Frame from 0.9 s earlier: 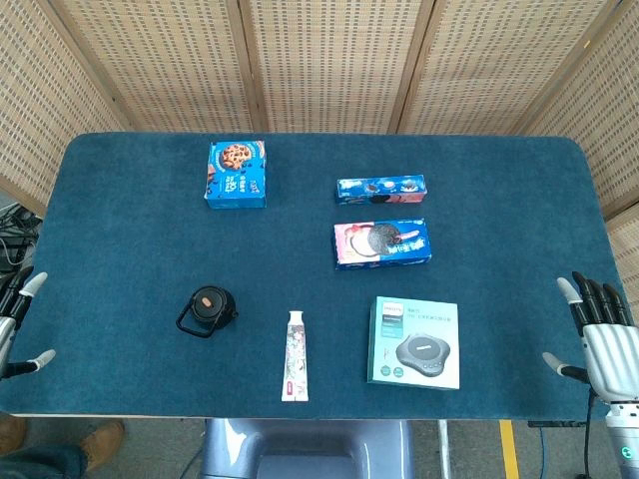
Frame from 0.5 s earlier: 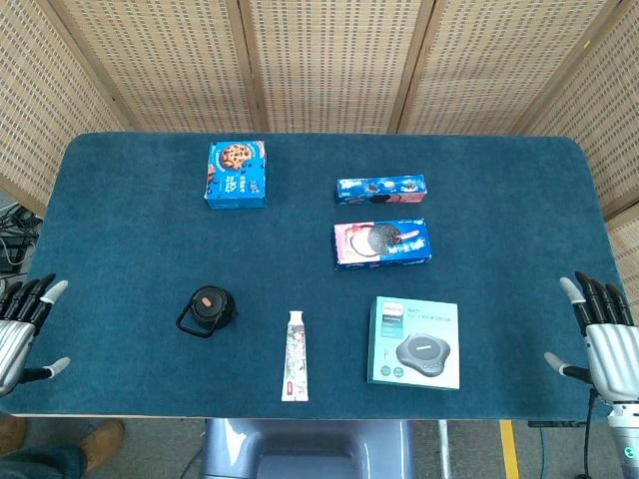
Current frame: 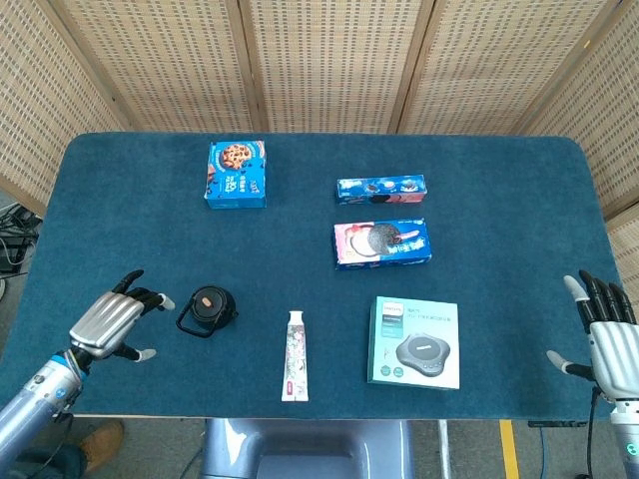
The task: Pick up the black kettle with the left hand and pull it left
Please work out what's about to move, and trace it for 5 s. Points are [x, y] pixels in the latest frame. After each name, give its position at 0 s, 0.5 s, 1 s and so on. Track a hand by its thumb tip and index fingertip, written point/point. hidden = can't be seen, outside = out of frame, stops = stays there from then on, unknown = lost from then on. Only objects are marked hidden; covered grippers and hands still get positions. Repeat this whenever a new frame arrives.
black kettle: [210, 310] [210, 310] [210, 310] [210, 310] [211, 310] [211, 311] [211, 312] [207, 319] [196, 321] [177, 339] [173, 337]
left robot hand: [155, 352]/[174, 306] [189, 356]/[208, 316] [186, 360]/[203, 326] [183, 361]/[199, 329] [183, 366]/[200, 333] [182, 372]/[199, 341] [184, 376]/[198, 348] [182, 373]/[178, 357] [183, 368]/[165, 353] [190, 356]/[149, 342] [171, 322]/[147, 339]
right robot hand: [548, 352]/[565, 276] [547, 352]/[565, 276] [546, 352]/[564, 276] [546, 352]/[562, 277] [544, 353]/[560, 278] [542, 354]/[556, 279] [540, 354]/[554, 279] stops

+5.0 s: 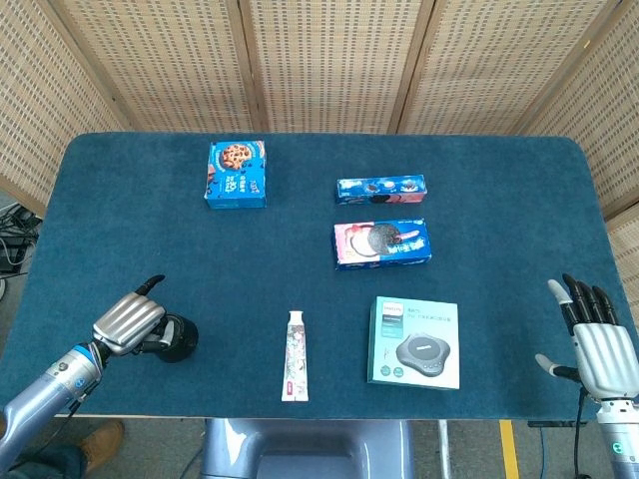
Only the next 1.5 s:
black kettle: [173, 337] [176, 333] [158, 342] [160, 331]
left robot hand: [171, 322]/[147, 339] [168, 317]/[146, 335] [166, 317]/[145, 336] [169, 304]/[148, 324]

